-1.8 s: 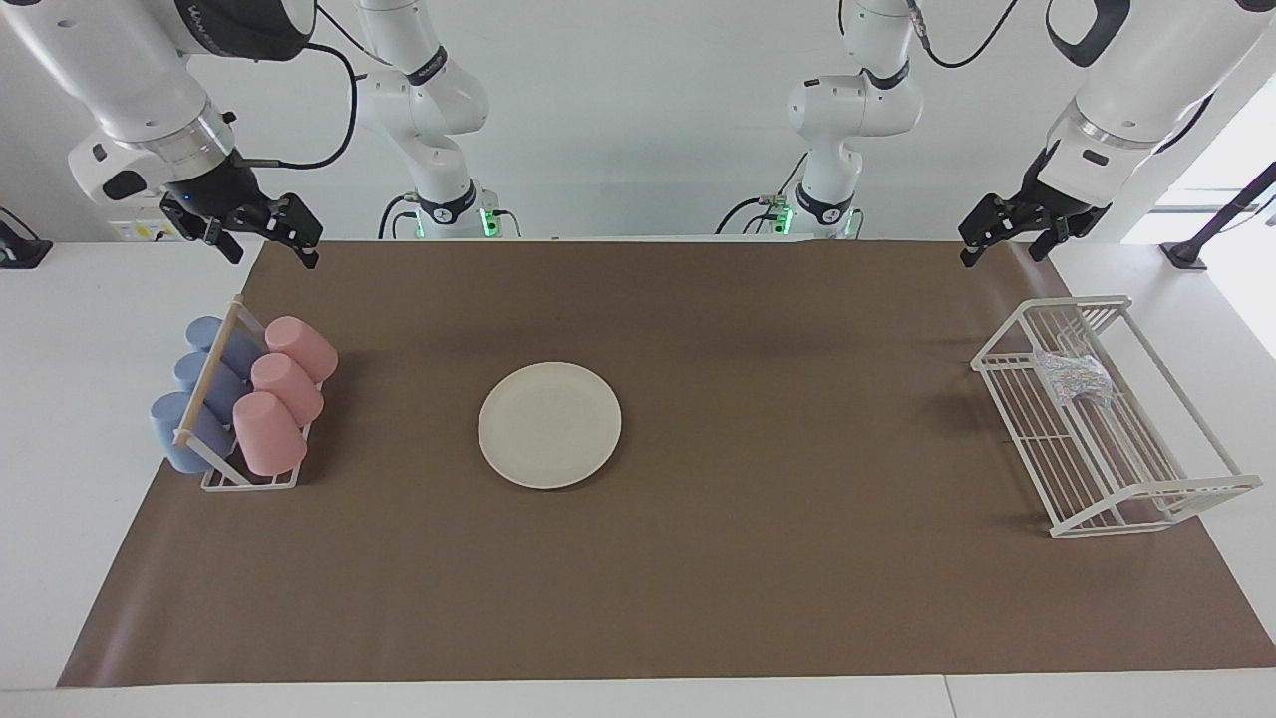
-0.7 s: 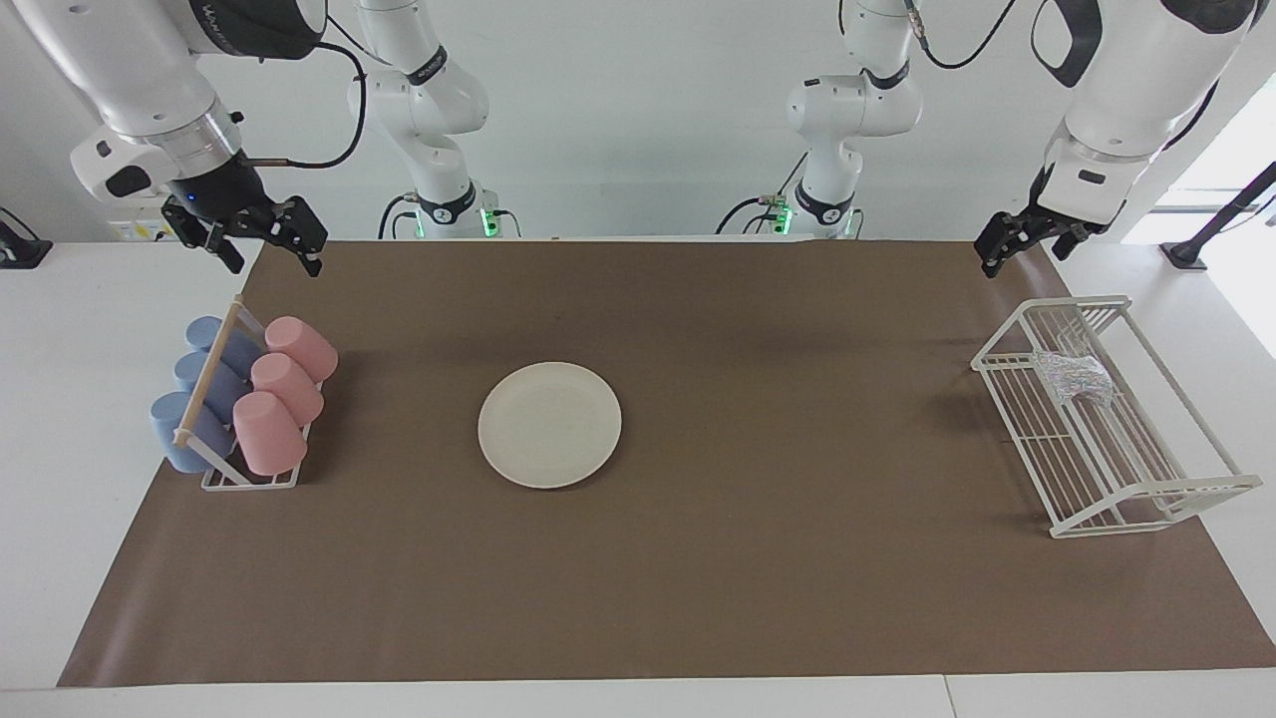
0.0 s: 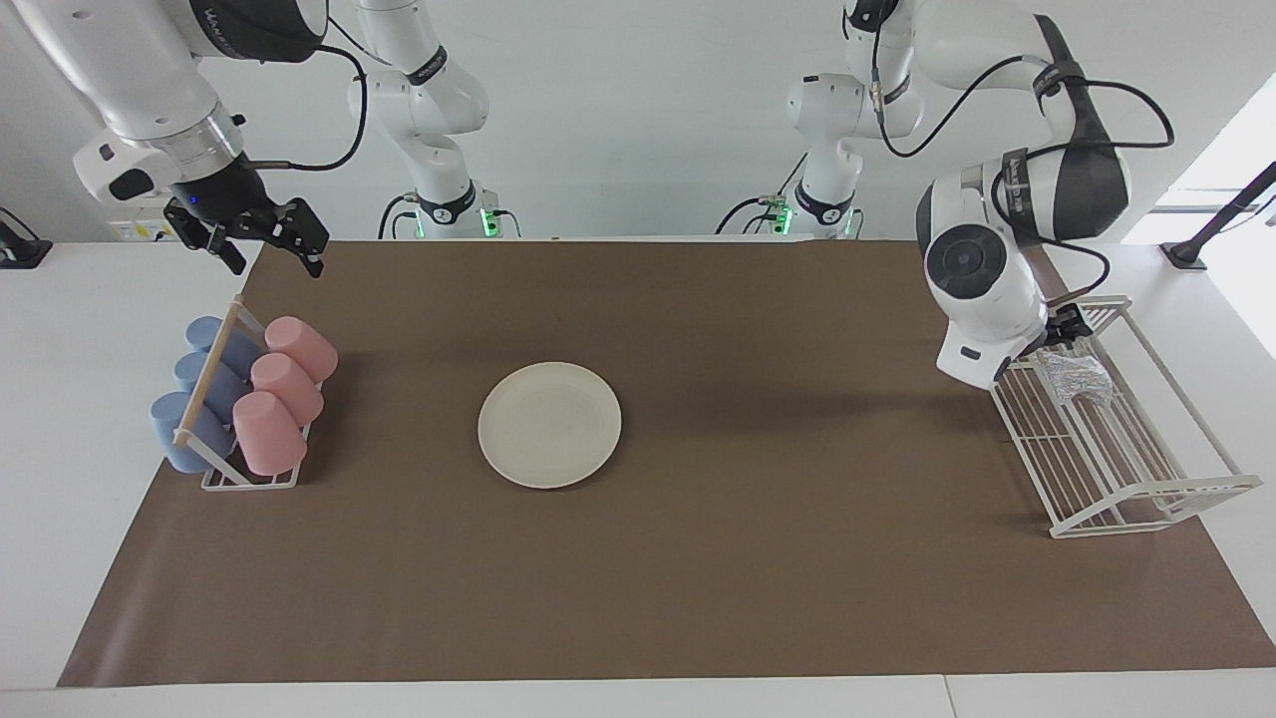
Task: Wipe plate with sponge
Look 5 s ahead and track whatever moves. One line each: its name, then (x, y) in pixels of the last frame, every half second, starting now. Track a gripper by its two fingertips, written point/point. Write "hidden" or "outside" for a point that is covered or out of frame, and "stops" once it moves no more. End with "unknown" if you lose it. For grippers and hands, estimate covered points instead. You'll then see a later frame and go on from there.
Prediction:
silver mesh sponge: (1073, 377) (1073, 377) (1073, 377) (1073, 377) (1073, 376) (1032, 354) (940, 316) (861, 293) (803, 274) (744, 239) (694, 210)
robot's left gripper: (998, 366)/(1069, 343) (1023, 401)/(1092, 383) (1033, 401)/(1101, 382) (1043, 399)/(1101, 383) (1073, 392)/(1077, 391) (1045, 386)/(1048, 384) (943, 327)/(945, 326) (898, 303)/(900, 303) (832, 281)/(832, 282) (773, 250)/(773, 252) (711, 215)/(711, 218)
robot's right gripper: (244, 270)/(316, 273) (247, 268)/(317, 276) (278, 262)/(337, 283) (306, 254)/(351, 286) (308, 253)/(351, 287) (346, 244)/(376, 286) (398, 224)/(416, 273) (444, 214)/(454, 265) (446, 212)/(457, 263) (453, 208)/(468, 258) (493, 203)/(505, 252)

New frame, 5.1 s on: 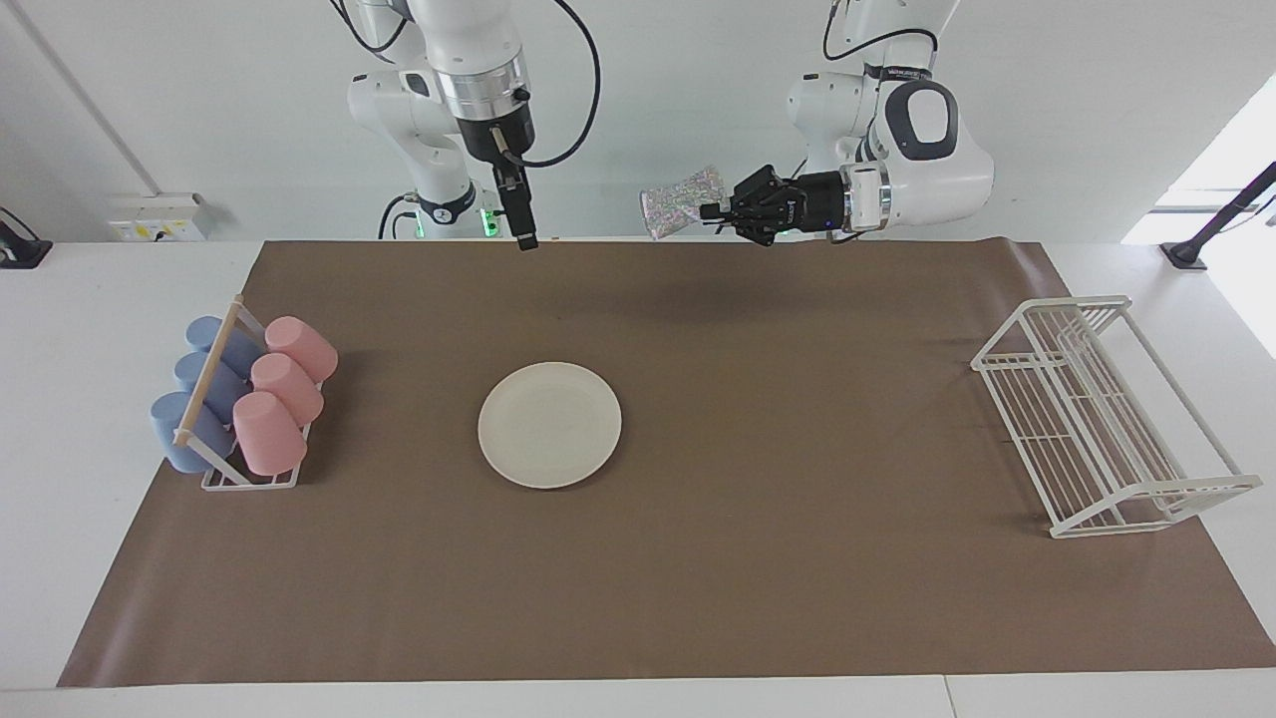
silver mesh sponge: (682, 203) (682, 203) (683, 203) (684, 203) (686, 201) (686, 200) (682, 199) (605, 268) (596, 350) (580, 380) (543, 397)
robot's left gripper: (704, 214)/(704, 216) (704, 215)/(704, 217) (705, 214)/(705, 216) (707, 214)/(707, 216) (708, 211)/(708, 213) (706, 210)/(707, 212) (708, 197)/(709, 223) (715, 191)/(720, 233) (728, 224)/(755, 257) (763, 270)/(807, 293) (801, 295)/(848, 313)
robot's right gripper: (519, 201)/(529, 248) (600, 173)/(607, 217) (644, 173)/(654, 211) (660, 186)/(671, 221) (668, 194)/(678, 223) (675, 211)/(677, 216) (673, 214)/(674, 217) (594, 278)/(596, 281) (590, 376)/(591, 379) (580, 389)/(582, 392) (545, 405)/(546, 408)

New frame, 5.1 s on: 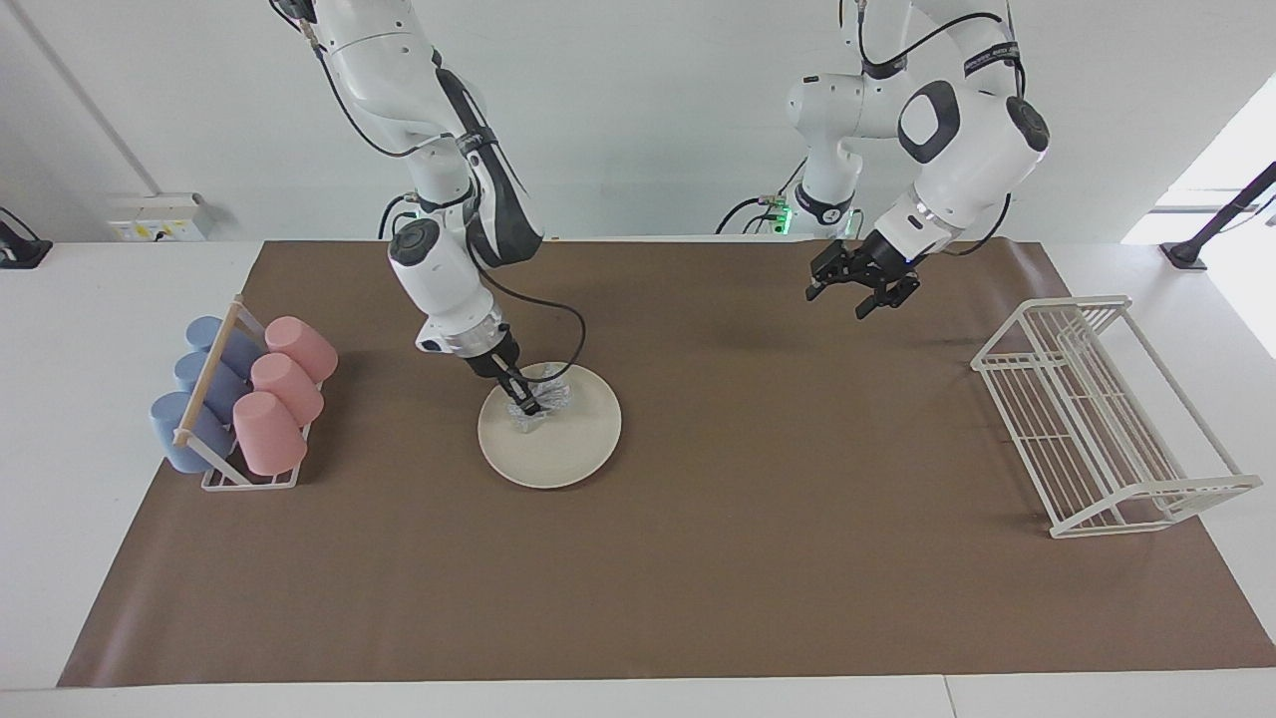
silver mesh sponge: (538, 399) (529, 403) (587, 386) (552, 403) (560, 398) (597, 377) (627, 307) (646, 258) (660, 231) stops
robot's left gripper: (809, 297)/(855, 315) (821, 303)/(867, 318) (821, 303)/(867, 318) (821, 303)/(867, 318) (821, 303)/(867, 318) (821, 303)/(867, 318) (810, 305)/(854, 312) (755, 275)/(780, 290) (755, 232)/(762, 256) (715, 218)/(719, 243) (686, 228)/(689, 237)
robot's right gripper: (534, 408)/(536, 411) (520, 416)/(522, 418) (576, 399)/(577, 402) (508, 426)/(510, 429) (556, 409)/(558, 412) (591, 395)/(592, 398) (612, 326)/(614, 330) (634, 253)/(635, 257) (649, 244)/(649, 248) stops

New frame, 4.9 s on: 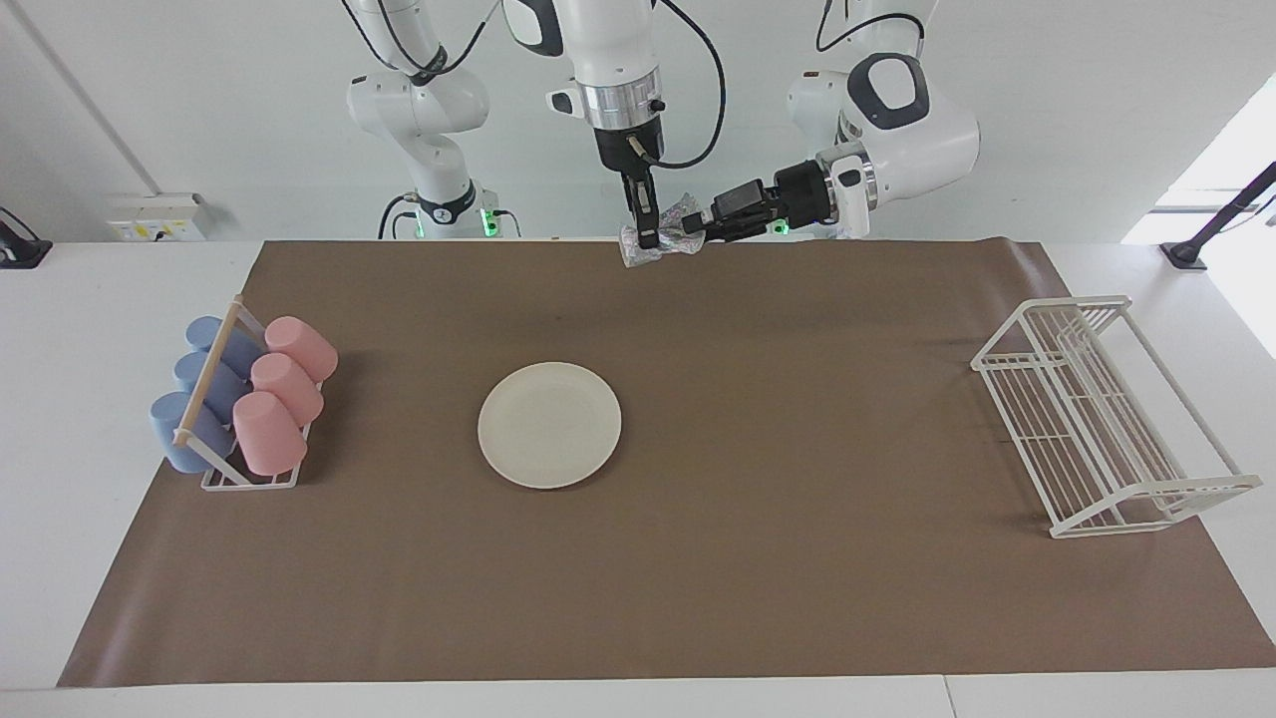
silver mesh sponge: (660, 231) (660, 233) (660, 237) (679, 261) (716, 291) (779, 304) (861, 286) (957, 291) (1039, 306) (1083, 345) (1097, 370)
robot's left gripper: (687, 225)/(691, 238) (685, 234)/(686, 235) (685, 234)/(685, 235) (701, 257)/(702, 258) (730, 291)/(732, 291) (785, 300)/(788, 299) (859, 278)/(863, 276) (946, 282)/(949, 280) (1026, 292)/(1029, 289) (1064, 353)/(1068, 352) (1080, 370)/(1084, 369)
robot's right gripper: (649, 244)/(650, 248) (647, 241)/(650, 251) (587, 238)/(623, 269) (466, 272)/(523, 292) (356, 292)/(424, 301) (276, 293)/(344, 298) (251, 282)/(323, 281) (268, 282)/(342, 279) stops

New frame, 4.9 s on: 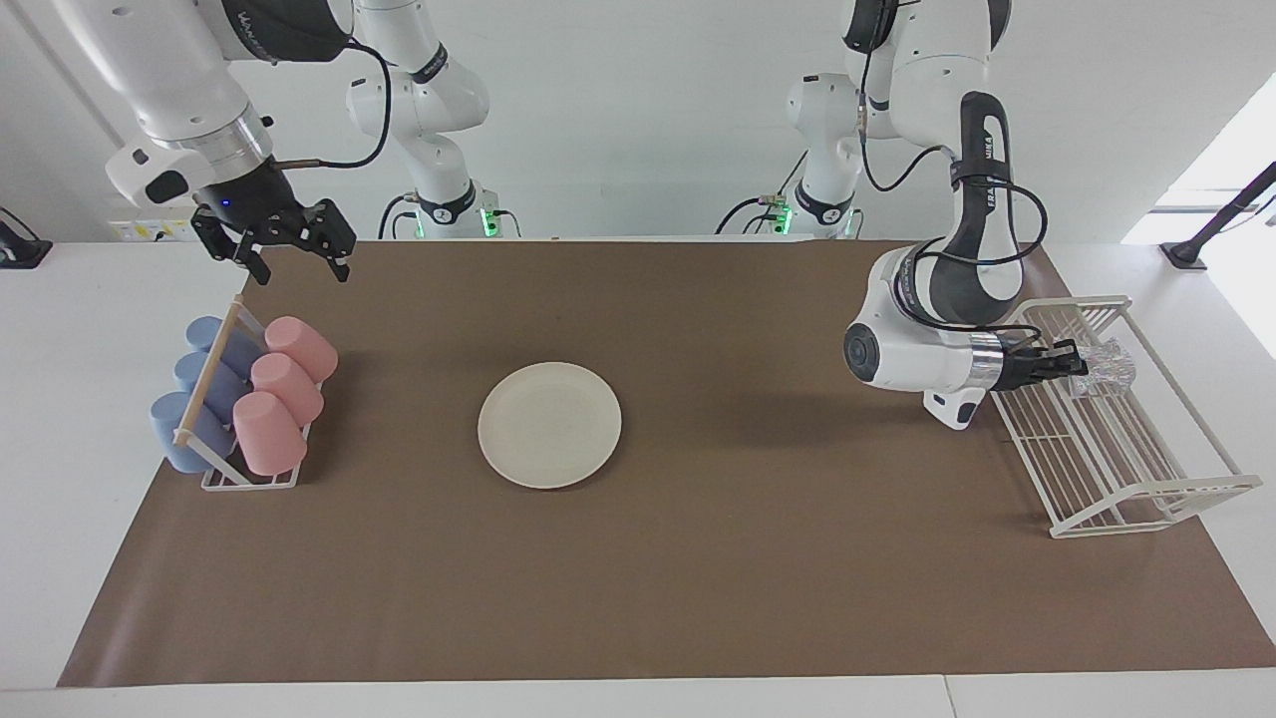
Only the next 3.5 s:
silver mesh sponge: (1101, 369) (1085, 372) (1076, 373) stops
robot's left gripper: (1082, 368)/(1086, 367) (1061, 373)/(1065, 372) (1043, 384)/(1079, 367) (1029, 387)/(1086, 361) (1044, 349)/(1110, 316) (1002, 292)/(1069, 262) (965, 265)/(1022, 247) (947, 264)/(1006, 250)

